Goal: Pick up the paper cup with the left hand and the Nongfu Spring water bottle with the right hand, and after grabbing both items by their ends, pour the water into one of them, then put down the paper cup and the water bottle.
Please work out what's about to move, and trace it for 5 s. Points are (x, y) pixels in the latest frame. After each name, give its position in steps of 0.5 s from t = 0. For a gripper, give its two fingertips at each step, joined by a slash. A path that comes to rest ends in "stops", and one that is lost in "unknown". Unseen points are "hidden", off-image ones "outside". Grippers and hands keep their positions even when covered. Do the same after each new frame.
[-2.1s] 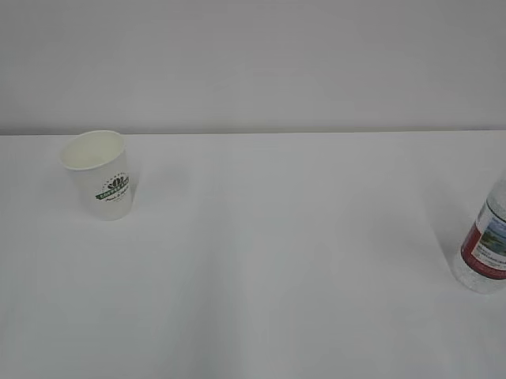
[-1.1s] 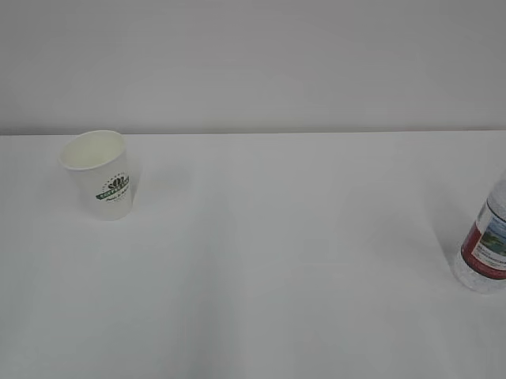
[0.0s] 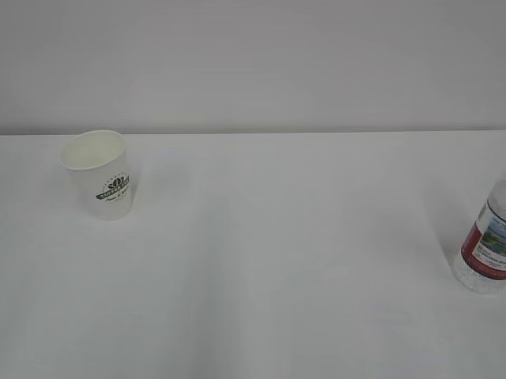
robot's left gripper: outside outside outside outside outside outside outside outside/(7, 191) outside/(13, 242) outside/(7, 269) outside/(29, 279)
robot's right gripper: outside outside (381, 57)/outside outside outside outside outside outside outside outside (499, 257)/outside

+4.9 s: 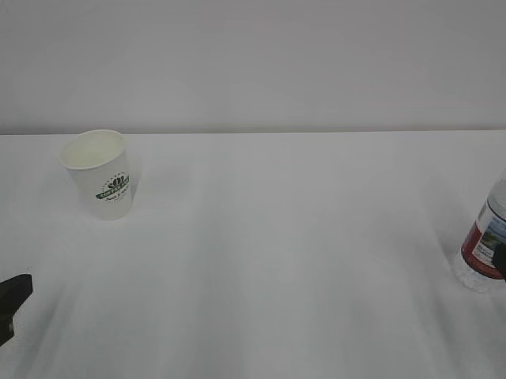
robot's left gripper: outside/(22, 281) (16, 281)/(51, 286) (29, 288)/(63, 295) stops
robot's right gripper: (502, 257)/outside (498, 256)/outside (493, 268)/outside (494, 269)/outside (482, 265)/outside (486, 272)/outside (490, 269)/outside (487, 271)/outside (494, 269)/outside (491, 254)/outside (485, 232)/outside

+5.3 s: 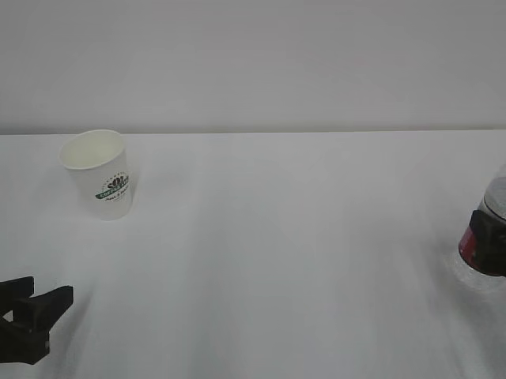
clear water bottle with red label: (489, 230) (489, 227) (489, 226) (482, 218) (484, 208) stops
robot's left gripper: (32, 288)/(64, 295) (32, 288)/(64, 295) (31, 288)/(63, 295) (30, 288)/(62, 294) (30, 288)/(62, 294) (29, 285)/(61, 292) (29, 244)/(80, 252) (43, 232)/(93, 238) (55, 225)/(103, 229) (69, 210)/(115, 214) (74, 215)/(119, 218)
robot's right gripper: (479, 224)/outside (478, 203)/outside (482, 202)/outside (457, 205)/(500, 202) (454, 200)/(497, 194) (471, 178)/outside (468, 184)/outside stops

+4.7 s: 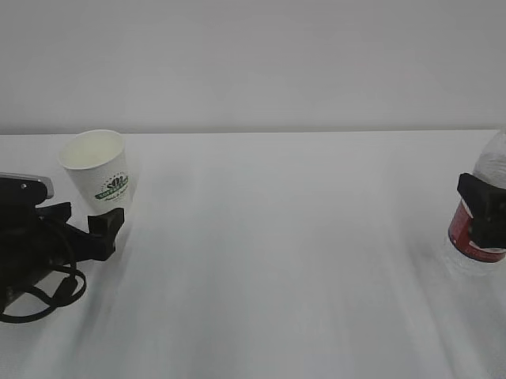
white paper cup with green logo: (100, 174) (100, 174) (103, 172) (105, 170) (103, 167) (103, 166) (104, 164) (103, 156) (100, 178) (114, 212) (138, 244)
clear water bottle with red label: (485, 205) (485, 204) (484, 203) (483, 202) (482, 201) (482, 201) (481, 201) (481, 203) (476, 198) (461, 201) (450, 207)
robot's left gripper: (72, 212)/(117, 215) (78, 202)/(122, 204) (79, 207)/(121, 209) (90, 189)/(134, 190) (87, 194)/(130, 194) (97, 186)/(138, 186) (102, 183)/(134, 184) (104, 178)/(136, 181) (107, 195)/(138, 204) (127, 229)/(153, 247) (160, 267)/(176, 298)
robot's right gripper: (467, 184)/outside (467, 184)/outside (465, 185)/outside (463, 185)/outside (462, 186)/outside (460, 186)/(504, 177) (460, 186)/(504, 177) (459, 190)/(504, 180) (449, 196)/(492, 185) (423, 208)/(463, 193) (410, 217)/(446, 201)

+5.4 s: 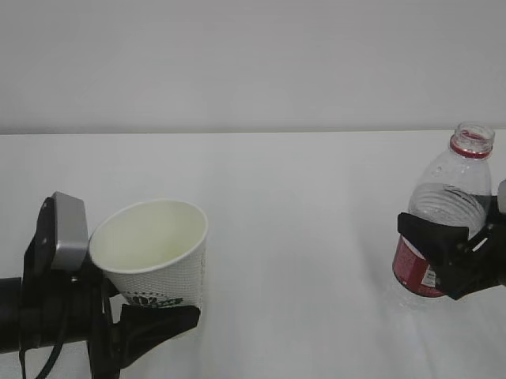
white paper cup with green logo: (155, 267) (192, 285) (229, 303) (257, 302) (274, 303) (275, 308) (275, 302) (274, 290) stops
clear water bottle with red label: (443, 212) (428, 203) (414, 193) (401, 184) (384, 174) (363, 164) (349, 144) (339, 116) (337, 116) (333, 118) (331, 120)
robot's left gripper: (178, 274)/(192, 312) (211, 306)/(223, 355) (255, 308)/(267, 365) (299, 305)/(312, 370) (301, 305)/(314, 370) (303, 313)/outside (300, 317)/outside (296, 299)/(311, 358) (293, 301)/(308, 359) stops
robot's right gripper: (404, 223)/(440, 204) (390, 220)/(422, 199) (375, 206)/(405, 182) (369, 202)/(397, 176) (331, 181)/(358, 151) (322, 185)/(346, 150) (314, 163)/(336, 123) (308, 150)/(327, 105) (308, 153)/(325, 103) (305, 152)/(319, 99) (304, 153)/(315, 96)

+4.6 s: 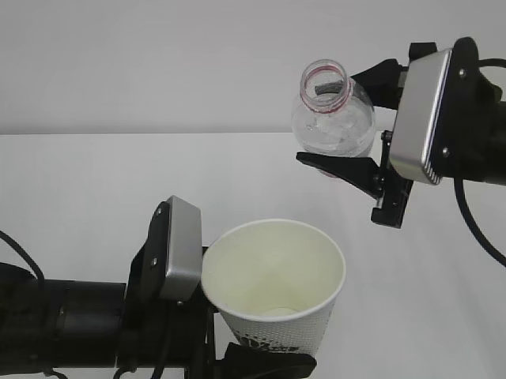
white paper cup with green logo: (274, 292) (274, 291) (274, 290) (274, 297) (281, 289) (288, 278) (291, 282) stops
clear water bottle with red label: (333, 118) (331, 120) (329, 123) (328, 126) (328, 127) (328, 125) (328, 122) (330, 112) stops
robot's left gripper: (291, 302)/(307, 360) (291, 301)/(307, 359) (293, 301)/(308, 358) (296, 307)/(310, 367) (298, 308)/(312, 368) (308, 285)/(323, 342) (307, 291)/(321, 349) (307, 291)/(321, 349) stops
robot's right gripper: (305, 152)/(319, 98) (304, 153)/(315, 96) (303, 152)/(313, 94) (303, 152)/(311, 93) (303, 150)/(309, 90) (302, 148)/(308, 88) (303, 139)/(309, 79) (305, 130)/(313, 70) stops

